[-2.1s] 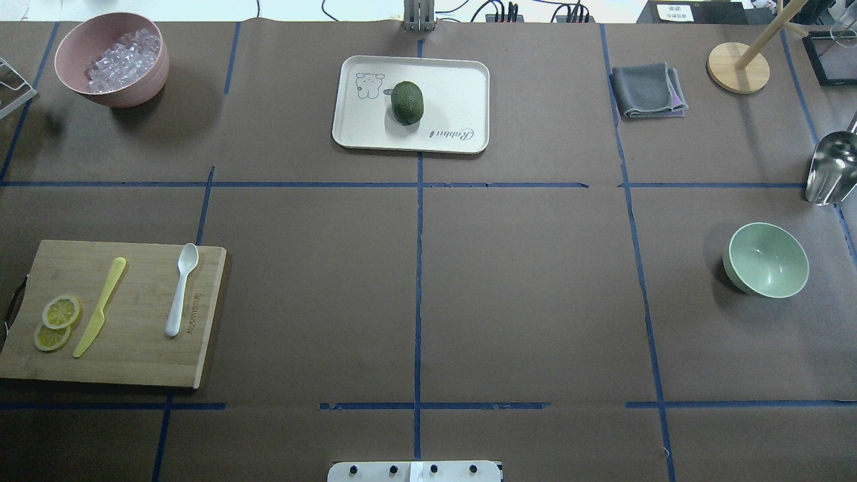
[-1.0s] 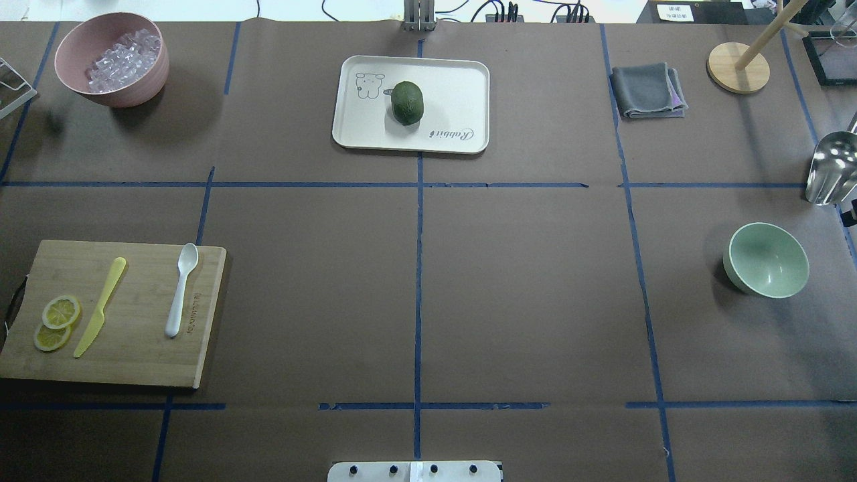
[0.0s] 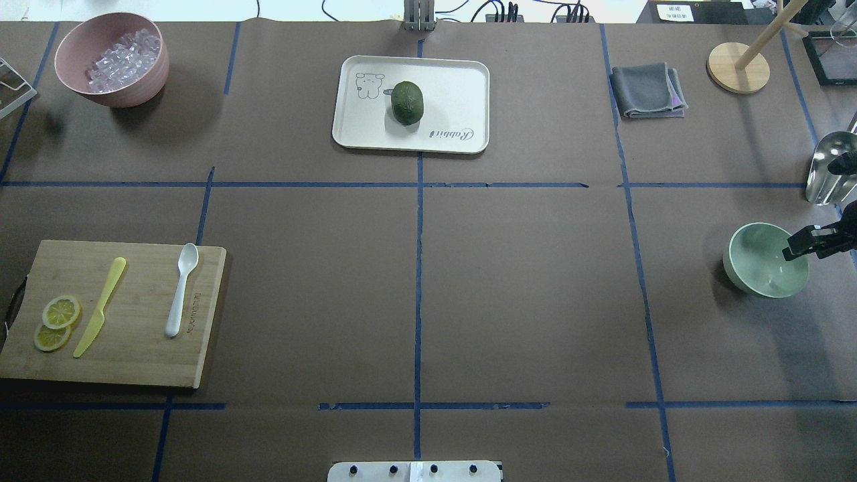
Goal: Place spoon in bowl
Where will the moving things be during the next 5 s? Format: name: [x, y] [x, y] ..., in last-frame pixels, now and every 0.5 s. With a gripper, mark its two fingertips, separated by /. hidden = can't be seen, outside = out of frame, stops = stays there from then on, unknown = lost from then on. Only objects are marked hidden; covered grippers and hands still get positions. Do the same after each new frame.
light green bowl: [766, 260] [761, 258] [730, 228] [649, 184] [551, 182] [445, 215] [408, 257] [407, 268] [415, 269] stops
robot's right gripper: [781, 253]/[817, 250] [788, 250]/[790, 249] [754, 216]/[756, 217] [682, 185]/[684, 186] [581, 188]/[583, 189] [482, 228]/[484, 229] [440, 271]/[443, 272] [438, 274]/[447, 278] [446, 208]/[495, 226] [546, 138]/[599, 151] [737, 116]/[790, 114]

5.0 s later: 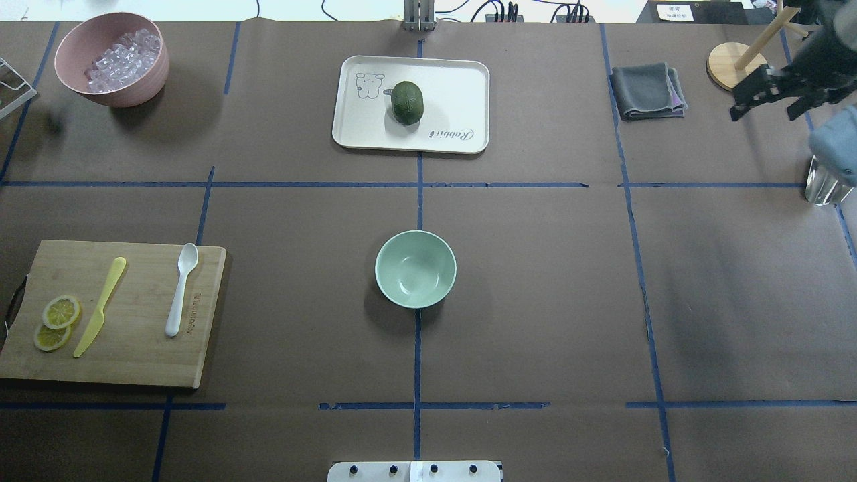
white plastic spoon: [181, 287] [181, 287] [181, 287] [181, 287] [181, 287] [181, 287] [181, 287] [181, 288] [218, 285] [267, 281] [317, 277]
robot's left gripper: outside outside outside/[40, 201] [105, 248]/[155, 253] [143, 283]/[191, 290] [160, 286]/[193, 291] [168, 287]/[196, 291] [172, 288]/[192, 291] [178, 289]/[186, 291] [200, 278]/[208, 280] [297, 276]/[305, 280]
robot's right gripper: [744, 117]/[797, 114] outside outside outside outside outside outside outside outside outside outside

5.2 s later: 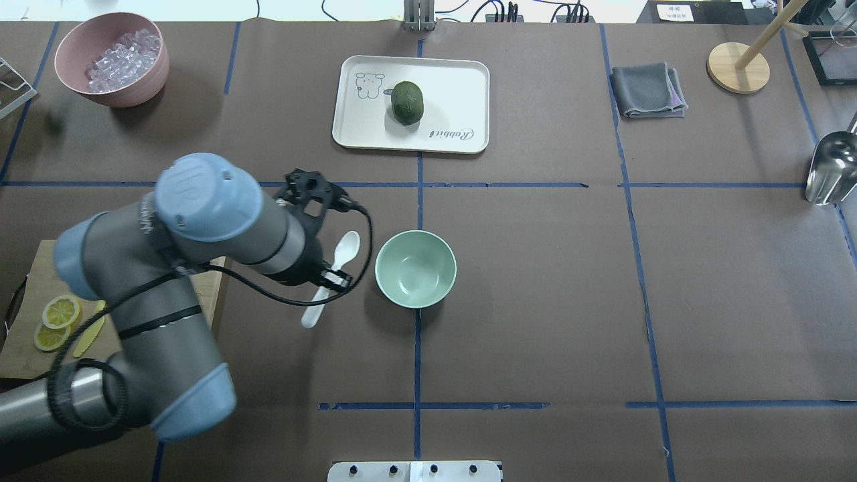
white plastic spoon: [332, 276] [400, 271] [406, 278] [406, 285] stops
robot's left gripper: [328, 277]/[336, 282] [396, 270]/[404, 274] [389, 263]/[420, 279] [339, 241]/[387, 263] [187, 168]/[235, 195] outside/[27, 150] outside outside outside outside outside

